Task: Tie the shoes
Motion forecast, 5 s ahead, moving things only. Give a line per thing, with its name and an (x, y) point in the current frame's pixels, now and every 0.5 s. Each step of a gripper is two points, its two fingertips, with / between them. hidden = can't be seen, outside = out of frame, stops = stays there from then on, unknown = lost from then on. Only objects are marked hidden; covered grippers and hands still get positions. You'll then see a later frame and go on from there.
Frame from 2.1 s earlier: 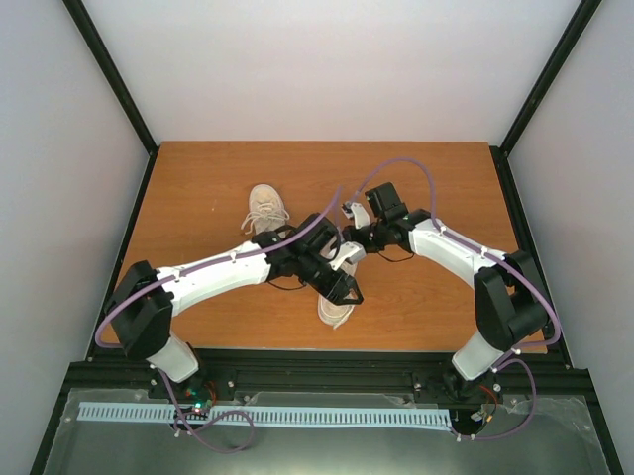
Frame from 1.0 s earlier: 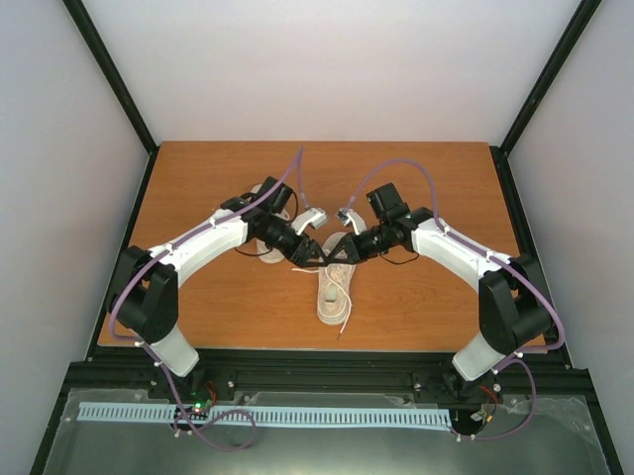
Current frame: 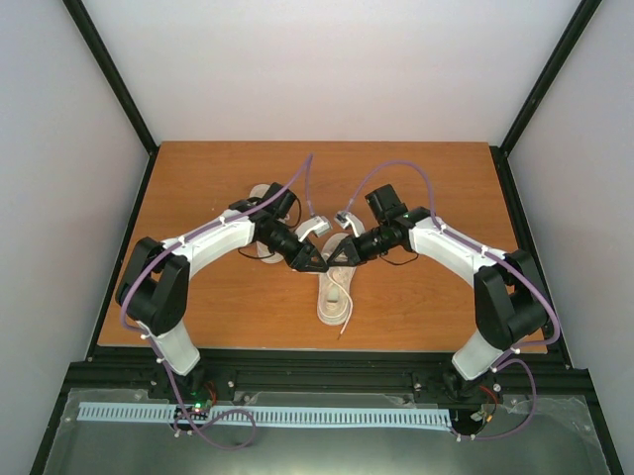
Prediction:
robot's left gripper: (322, 264)/(326, 269) (322, 263)/(323, 263) (321, 262)/(321, 263) (323, 268)/(323, 268) (324, 270)/(325, 271) (321, 291)/(322, 291) (318, 295)/(319, 296) (306, 290)/(319, 301) (319, 255)/(329, 257) (324, 268)/(330, 269) (325, 269)/(330, 269)
robot's right gripper: (328, 263)/(329, 263) (328, 263)/(329, 263) (329, 263)/(341, 260) (340, 286)/(352, 283) (343, 289)/(346, 289) (347, 287)/(347, 287) (348, 275)/(348, 275) (340, 268)/(341, 268) (342, 273)/(343, 273) stops

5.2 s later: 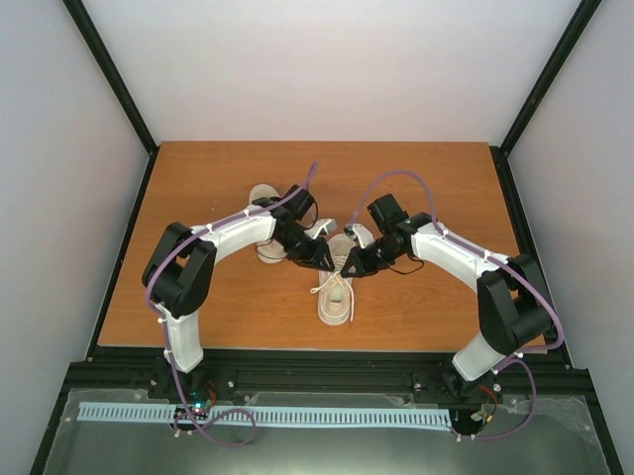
robot's left gripper: (327, 269)/(333, 270) (332, 269)/(332, 269) (331, 266)/(332, 266) (330, 266)/(330, 266) (330, 264)/(330, 264) (331, 265)/(331, 265) (328, 268)/(334, 269) (317, 256)/(327, 255) (321, 261)/(328, 260) stops

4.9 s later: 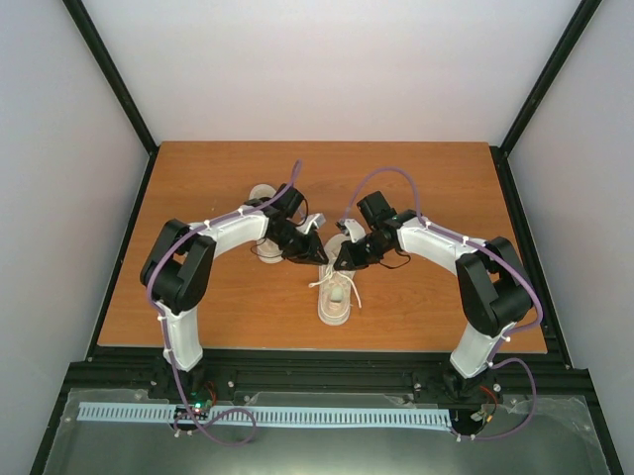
robot's left gripper: (322, 263)/(327, 262) (325, 269)/(329, 269) (329, 268)/(333, 267) (331, 267)/(336, 266) (333, 269)/(339, 268) (337, 272)/(338, 272) (336, 268)/(337, 268) (334, 265)/(335, 265) (329, 267)/(333, 267) (323, 265)/(331, 264) (325, 263)/(333, 264)
robot's right gripper: (335, 268)/(336, 268) (335, 268)/(336, 268) (337, 269)/(337, 269) (338, 270)/(339, 270) (339, 273)/(340, 273) (340, 274)/(340, 274) (339, 271)/(342, 271) (338, 262)/(348, 261) (348, 277)/(362, 277) (347, 280)/(356, 279) (349, 283)/(355, 283)

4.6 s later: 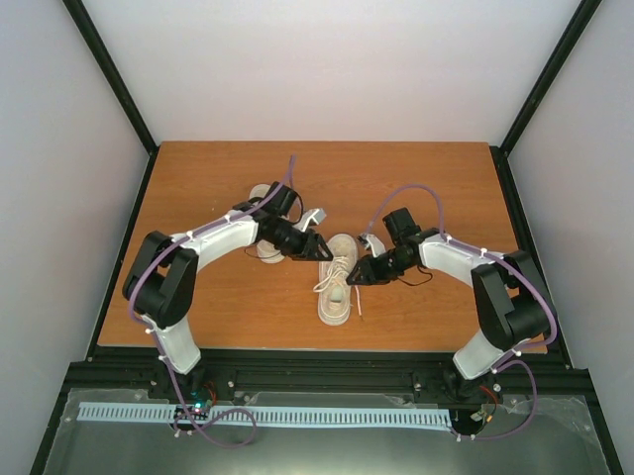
robot's left gripper: (323, 259)/(332, 258) (325, 265)/(333, 266) (327, 271)/(332, 271) (329, 267)/(330, 267) (329, 260)/(329, 260) (328, 262)/(329, 262) (329, 262)/(329, 262) (329, 262)/(330, 262) (329, 263)/(330, 263) (330, 262)/(330, 262) (333, 267)/(333, 267)
robot's right gripper: (348, 282)/(356, 281) (349, 283)/(354, 283) (351, 283)/(352, 283) (352, 278)/(352, 278) (346, 265)/(354, 264) (345, 283)/(360, 282) (345, 283)/(350, 282) (348, 282)/(349, 282) (338, 263)/(339, 262) (334, 269)/(335, 269) (333, 270)/(334, 270)

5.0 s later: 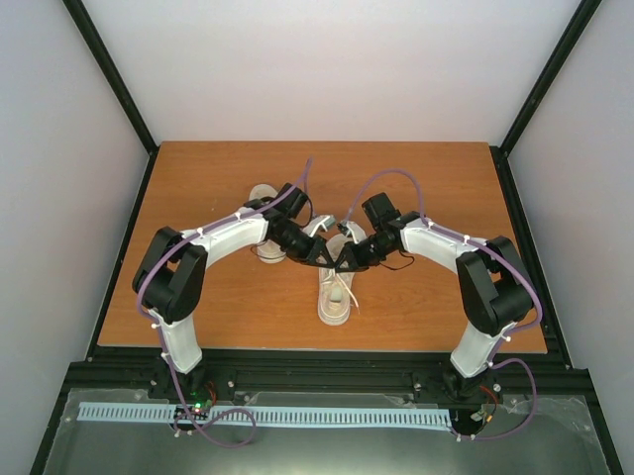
robot's left gripper: (333, 266)/(333, 267) (330, 268)/(336, 269) (316, 256)/(325, 256) (320, 264)/(327, 264) (324, 267)/(330, 266) (326, 269)/(333, 267) (330, 268)/(333, 268) (332, 269)/(333, 268) (331, 264)/(331, 264) stops
robot's right gripper: (334, 270)/(334, 270) (334, 269)/(335, 269) (334, 269)/(335, 269) (334, 269)/(335, 269) (335, 269)/(335, 269) (334, 270)/(335, 270) (334, 270)/(335, 270) (335, 270)/(336, 270) (336, 263)/(348, 261) (319, 273)/(335, 260) (317, 274)/(325, 266)

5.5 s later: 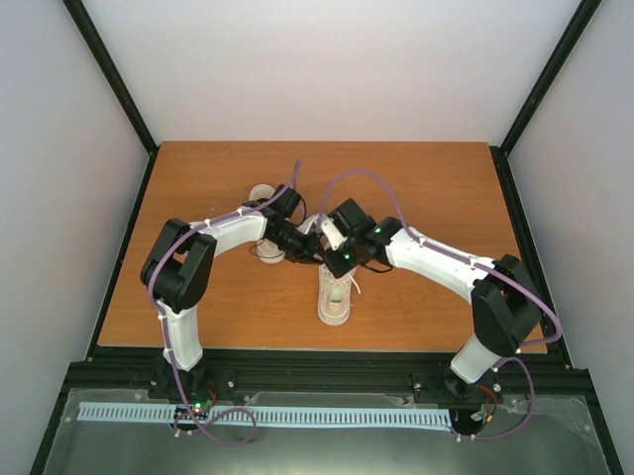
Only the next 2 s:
robot's left gripper: (328, 262)/(329, 262) (318, 262)/(319, 262) (308, 267)/(308, 267) (304, 269)/(304, 269) (293, 253)/(319, 254)
robot's right gripper: (329, 263)/(329, 263) (353, 252)/(354, 252) (360, 257)/(360, 257) (365, 260)/(366, 260) (356, 253)/(382, 252)

